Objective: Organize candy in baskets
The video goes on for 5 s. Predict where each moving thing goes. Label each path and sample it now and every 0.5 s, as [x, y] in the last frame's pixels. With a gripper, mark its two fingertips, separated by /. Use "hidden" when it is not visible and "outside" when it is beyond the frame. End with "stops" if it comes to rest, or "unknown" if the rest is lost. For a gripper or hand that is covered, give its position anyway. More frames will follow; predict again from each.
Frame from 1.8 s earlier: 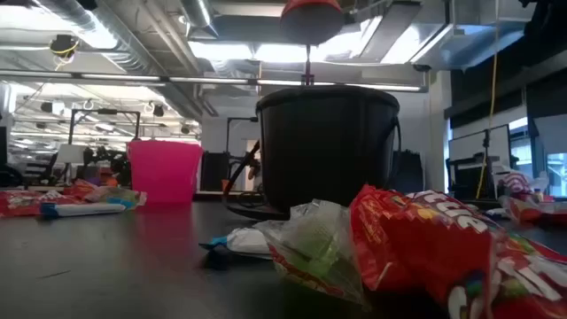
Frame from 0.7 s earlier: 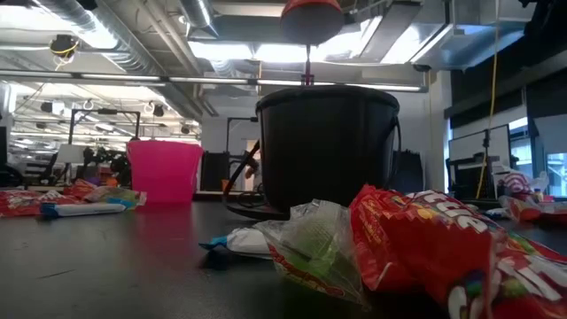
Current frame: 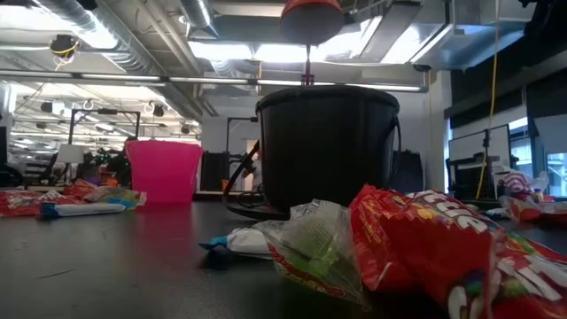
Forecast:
right gripper: outside outside outside outside outside outside [436, 88]/[444, 93] [493, 144]/[499, 146] [511, 166]/[517, 170] [521, 200]/[528, 204] [523, 211]/[530, 214]

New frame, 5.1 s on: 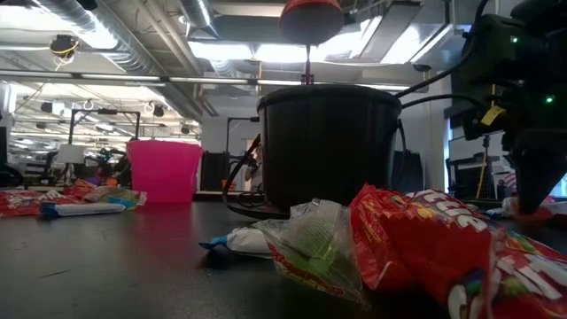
small red candy packet: [527, 210] [494, 168] [413, 42] hidden hidden hidden hidden hidden hidden hidden [181, 51]
right gripper: [523, 212]/[530, 214] [489, 163]/[493, 166] [413, 34]/[416, 38] outside outside outside outside outside outside outside outside

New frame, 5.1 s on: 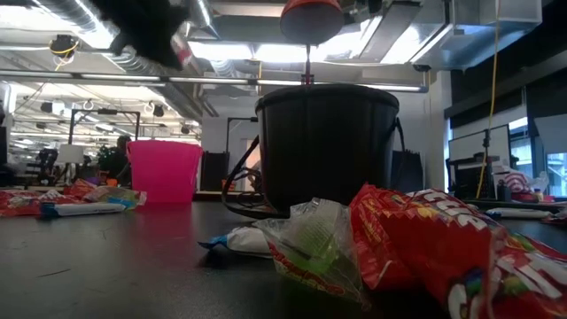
small red candy packet: [181, 51] [181, 96] hidden hidden hidden hidden hidden hidden hidden hidden hidden
orange-red candy in clear wrapper: [557, 217] [557, 217] [557, 217] [557, 217] [557, 217] [557, 217] [560, 217] [516, 162] [378, 50] [322, 5] hidden
left gripper: [179, 68]/[183, 66] [171, 115]/[177, 112] [165, 138]/[176, 136] outside outside outside outside outside outside [289, 2]/[292, 0] outside
right gripper: outside outside outside [484, 96]/[492, 99] [542, 150]/[552, 154] [556, 196]/[565, 200] [561, 209]/[565, 213] [509, 160]/[514, 162] [376, 45]/[380, 49] [331, 2]/[336, 4] outside

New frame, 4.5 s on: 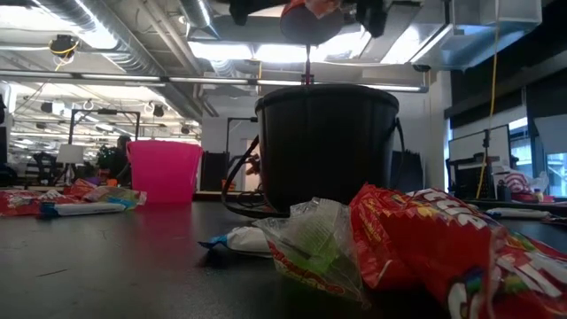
orange-red candy in clear wrapper: [322, 5] hidden hidden hidden hidden hidden hidden hidden hidden [229, 15] [184, 76]
left gripper: [289, 2]/[292, 0] outside outside outside [273, 14]/[276, 10] outside outside outside outside [218, 24]/[221, 21] [176, 85]/[180, 82]

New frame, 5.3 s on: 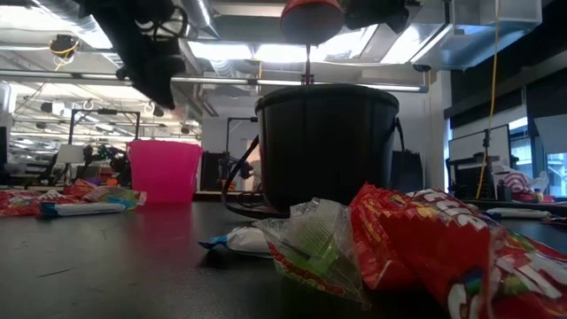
left gripper: [171, 110]/[175, 107] [173, 86]/[192, 78] outside outside outside outside outside outside outside outside outside
right gripper: [340, 25]/[348, 29] [415, 66]/[424, 70] [499, 135]/[503, 142] [555, 188]/[557, 196] [521, 179]/[529, 183] [559, 187]/[564, 194] [547, 186]/[553, 191] [536, 185]/[543, 189] [523, 172]/[532, 176] [544, 203]/[553, 215] [547, 211]/[556, 221]

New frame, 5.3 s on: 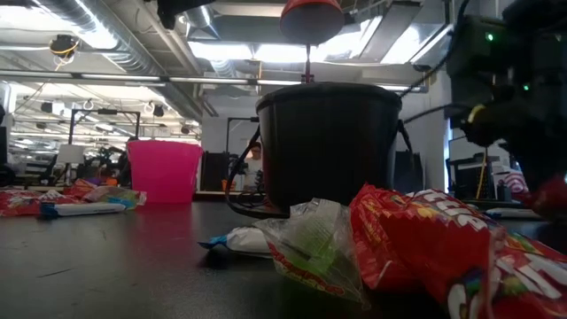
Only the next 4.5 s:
red Skittles packet: [549, 198] [503, 128] [431, 72] hidden hidden hidden hidden hidden hidden hidden
left gripper: outside outside outside outside outside outside [211, 8]/[216, 5] [212, 29]/[217, 24] [180, 69]/[185, 60] [139, 113]/[143, 104]
right gripper: [534, 193]/[541, 197] [482, 113]/[489, 114] [419, 44]/[425, 47] [391, 31]/[396, 35] [386, 41]/[392, 45] [388, 66]/[394, 70] [408, 101]/[415, 105] [413, 117]/[419, 120] [412, 118]/[418, 122] [408, 116]/[414, 119]

